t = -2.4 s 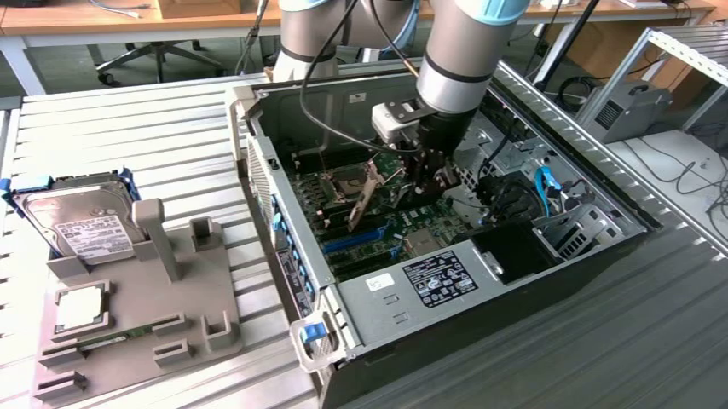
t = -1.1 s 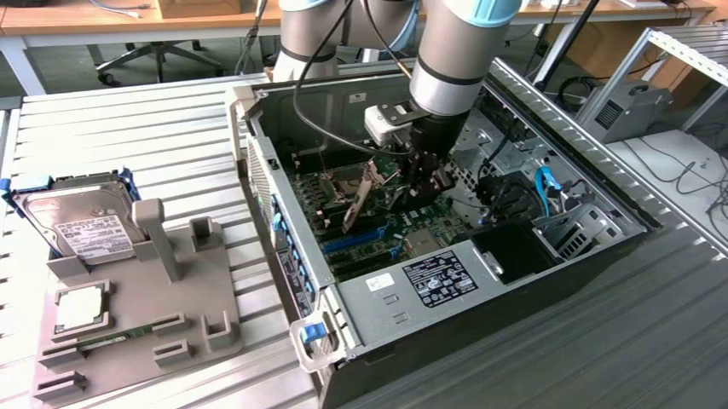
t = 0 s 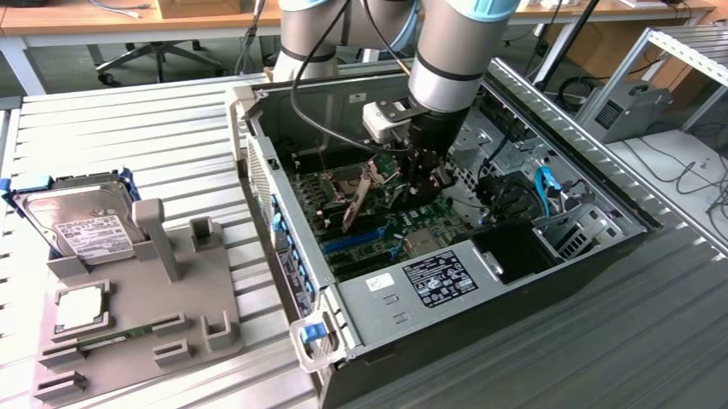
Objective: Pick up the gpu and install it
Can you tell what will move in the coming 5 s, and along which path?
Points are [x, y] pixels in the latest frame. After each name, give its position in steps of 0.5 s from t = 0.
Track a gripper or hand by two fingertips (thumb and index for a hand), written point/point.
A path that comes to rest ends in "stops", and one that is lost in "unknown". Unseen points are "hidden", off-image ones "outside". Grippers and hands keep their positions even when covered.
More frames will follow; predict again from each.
graphics card with metal bracket: [396, 194] [398, 188] [401, 184] [405, 183] [409, 182] [413, 181] [414, 181] [413, 182] [405, 183] [398, 184] [396, 186]
gripper: [404, 187]/[409, 195] [405, 181]/[411, 189] [406, 178]/[411, 186] [407, 178]/[412, 186] [413, 176]/[419, 184] [420, 173]/[426, 181] [420, 173]/[426, 181] [421, 175]/[427, 182] [417, 176]/[423, 184] [406, 180]/[412, 188] [405, 181]/[411, 189]

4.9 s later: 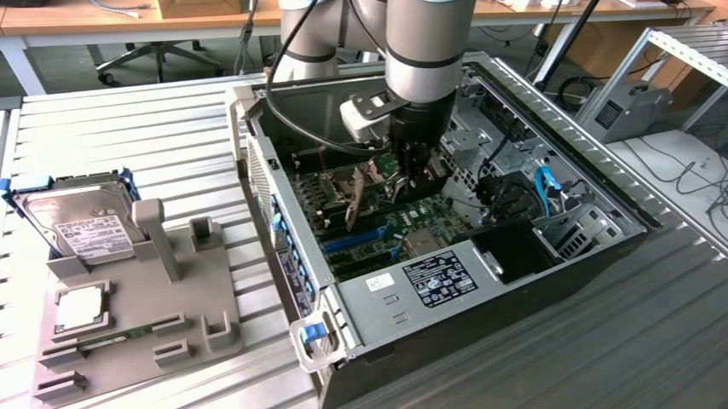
graphics card with metal bracket: [397, 185] [393, 187] [391, 189] [383, 193] [371, 206] [356, 223] stops
gripper: [406, 180]/[411, 188] [401, 182]/[407, 190] [400, 183]/[406, 191] [396, 185]/[401, 193] [379, 202]/[384, 211] [359, 216]/[364, 225] stops

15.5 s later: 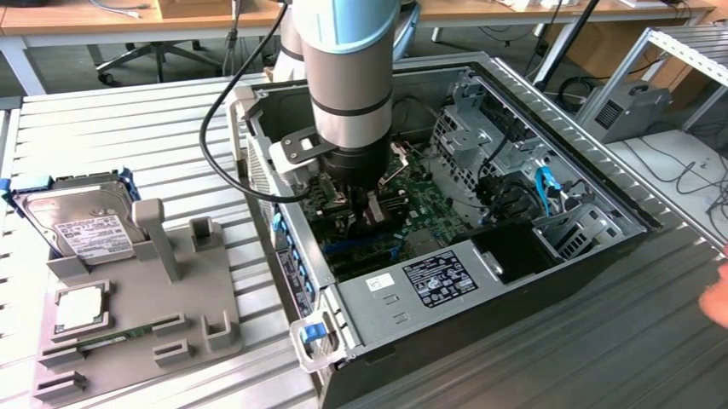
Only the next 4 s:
human hand: [721, 269]/[703, 301] [722, 274]/[705, 303] [723, 279]/[707, 304] [724, 284]/[709, 306] [724, 289]/[712, 308] outside outside outside outside

